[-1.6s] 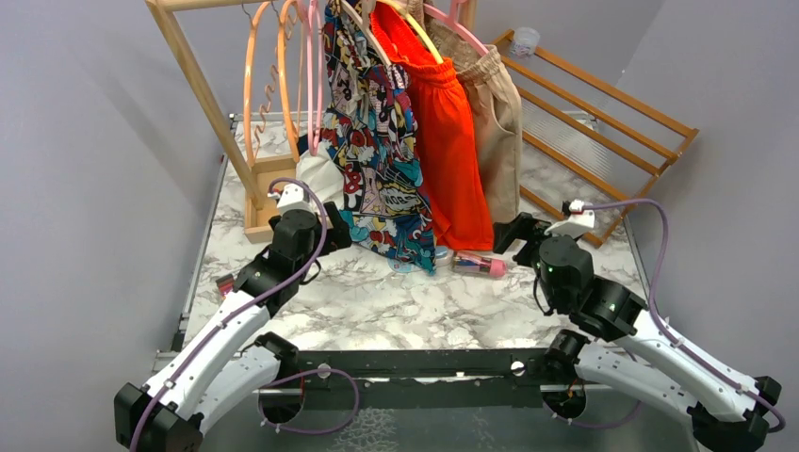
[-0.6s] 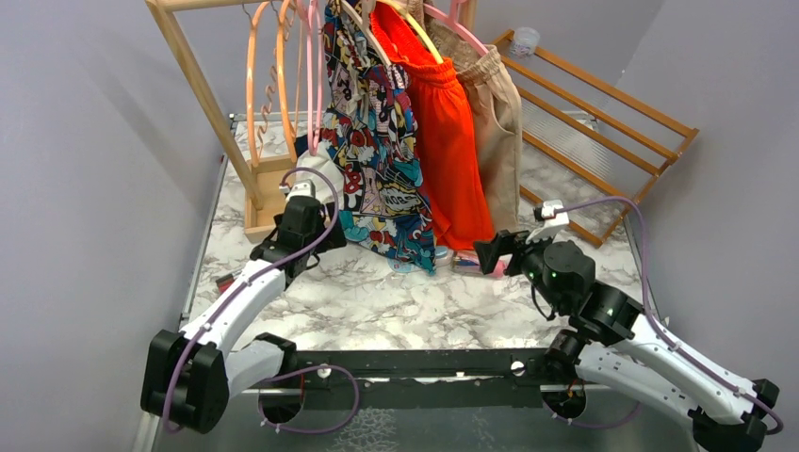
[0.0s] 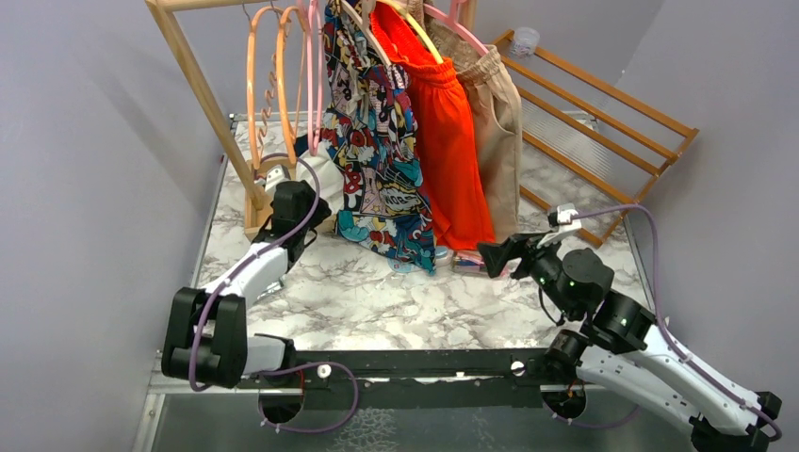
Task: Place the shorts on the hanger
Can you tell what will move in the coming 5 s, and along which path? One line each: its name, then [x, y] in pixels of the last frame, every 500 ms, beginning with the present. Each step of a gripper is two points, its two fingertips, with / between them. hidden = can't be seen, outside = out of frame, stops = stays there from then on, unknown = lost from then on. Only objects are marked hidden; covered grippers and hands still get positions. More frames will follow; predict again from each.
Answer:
white shorts: [327, 182] [326, 182] [325, 182] [317, 181] [315, 190] [313, 200] [303, 204] [293, 207] [275, 215] [304, 240] [361, 266]
robot's left gripper: [309, 211]/[323, 201] [307, 208]/[329, 191] [316, 201]/[325, 195] [312, 176]/[312, 176] [300, 200]/[300, 200] [275, 197]/[275, 197] [251, 174]/[251, 174] [248, 147]/[248, 147] [238, 125]/[238, 125] [258, 84]/[258, 84] [347, 216]/[347, 216]
robot's right gripper: [479, 241]/[513, 234] [481, 242]/[515, 234] [478, 243]/[512, 235] [476, 244]/[510, 236] [472, 245]/[506, 237] [468, 248]/[501, 238] [470, 247]/[503, 237] [470, 247]/[502, 236] [471, 247]/[502, 235] [466, 251]/[495, 237] [451, 265]/[476, 247]

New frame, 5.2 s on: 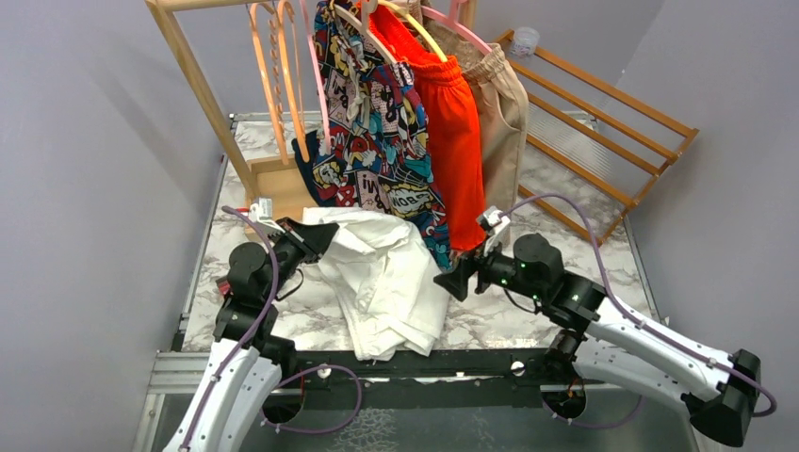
white shorts: [378, 277] [378, 277] [378, 277] [379, 277] [386, 278] [398, 277] [394, 250] [390, 224] [397, 262] [397, 316] [392, 333]
robot's left gripper: [335, 222]/[335, 222] [318, 222]/[318, 222] [322, 217]/[322, 217] [326, 218]/[326, 218] [351, 217]/[351, 217] [410, 244]/[410, 244] [389, 173]/[389, 173] [373, 109]/[373, 109] [351, 195]/[352, 195] [300, 227]/[329, 239] [322, 233]/[357, 240]
robot's right gripper: [435, 277]/[456, 259] [402, 311]/[424, 286] [368, 304]/[392, 278] [390, 297]/[398, 291] [432, 262]/[432, 262] [469, 265]/[469, 265] [482, 233]/[482, 233] [465, 196]/[465, 196] [424, 286]/[424, 286] [416, 392]/[416, 392] [401, 388]/[394, 349]

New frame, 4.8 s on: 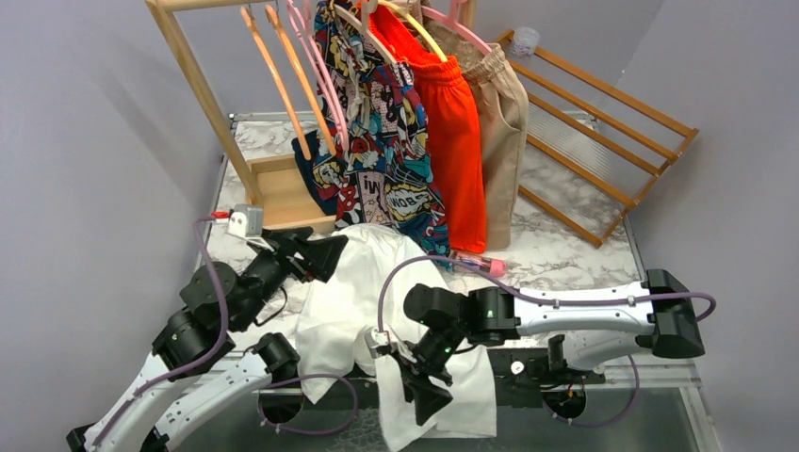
white shorts: [392, 332] [393, 335] [393, 337] [394, 342] [395, 346] [395, 347] [395, 348] [395, 351] [395, 357] stops
robot's left gripper: [313, 227]/[345, 235] [325, 232]/[363, 240] [323, 235]/[361, 245] [320, 231]/[359, 239] [321, 231]/[359, 240] [320, 232]/[359, 240] [320, 233]/[359, 241] [336, 246]/[372, 250] [359, 268]/[391, 272] [375, 264]/[407, 270] [387, 273]/[413, 282]
robot's right gripper: [417, 421]/[407, 401] [386, 296]/[405, 270] [406, 266]/[432, 255] [419, 266]/[419, 266] [412, 338]/[412, 337] [404, 338]/[413, 309] [402, 277]/[427, 264] [415, 309]/[415, 309] [416, 346]/[416, 346] stops

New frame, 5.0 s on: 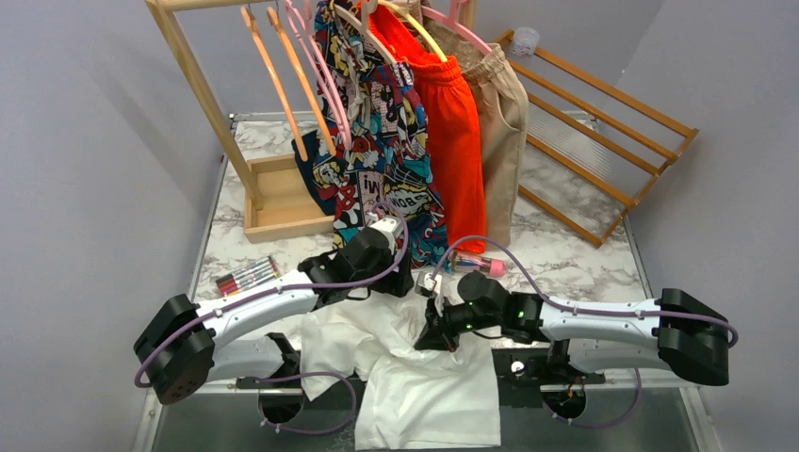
robot's left gripper: [388, 274]/[413, 282] [398, 287]/[398, 287] [379, 226]/[379, 226] [366, 237]/[366, 237] [360, 257]/[360, 257] [362, 262]/[362, 262] [354, 255]/[370, 274] [363, 255]/[388, 274] [376, 261]/[402, 277] [387, 269]/[407, 282] [402, 280]/[404, 281]
robot's right gripper: [415, 346]/[415, 346] [416, 344]/[416, 344] [411, 324]/[418, 286] [403, 281]/[421, 252] [395, 291]/[407, 263] [380, 289]/[389, 265] [380, 287]/[380, 287] [396, 290]/[396, 289] stops

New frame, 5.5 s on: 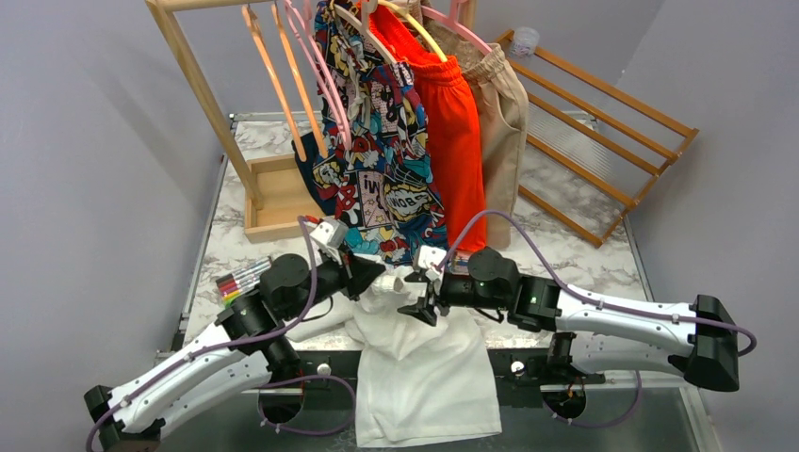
white shorts: [399, 350] [394, 340] [385, 342] [385, 342] [385, 341] [398, 275] [413, 256] [417, 281] stops
robot's left gripper: [384, 265]/[384, 265] [333, 240]/[333, 240] [312, 243]/[312, 243] [314, 246]/[314, 246] [321, 243]/[321, 243] [335, 192]/[335, 192] [345, 233]/[345, 233] [353, 249]/[353, 249] [346, 262]/[346, 262] [341, 271]/[341, 271] [340, 271]/[340, 271]
robot's right gripper: [398, 308]/[403, 280] [409, 286]/[427, 264] [408, 271]/[427, 259] [387, 286]/[402, 273] [390, 274]/[390, 274] [445, 189]/[445, 189] [447, 295]/[454, 271] [438, 285]/[454, 272] [418, 294]/[433, 285] [403, 285]/[421, 273] [399, 281]/[403, 278]

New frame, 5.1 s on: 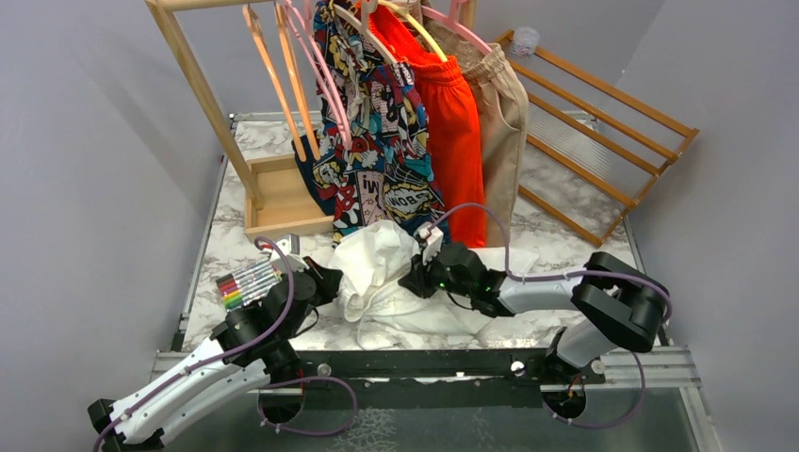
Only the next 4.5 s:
white shorts: [419, 282] [415, 263] [422, 271] [419, 275] stops
robot's left gripper: [339, 271]/[339, 271] [348, 257]/[348, 257] [364, 266]/[376, 264] [355, 267]/[379, 266] [379, 280]/[402, 288] [388, 309]/[412, 325] [387, 319]/[410, 332] [394, 321]/[405, 325] [386, 274]/[386, 274] [350, 237]/[350, 237]
robot's right gripper: [399, 280]/[401, 279] [427, 243]/[427, 242] [457, 270]/[458, 270] [466, 264]/[466, 264] [469, 259]/[469, 258] [468, 258]/[468, 258] [468, 257]/[468, 257] [468, 257]/[469, 257] [447, 272]/[448, 272] [425, 310]/[435, 290]

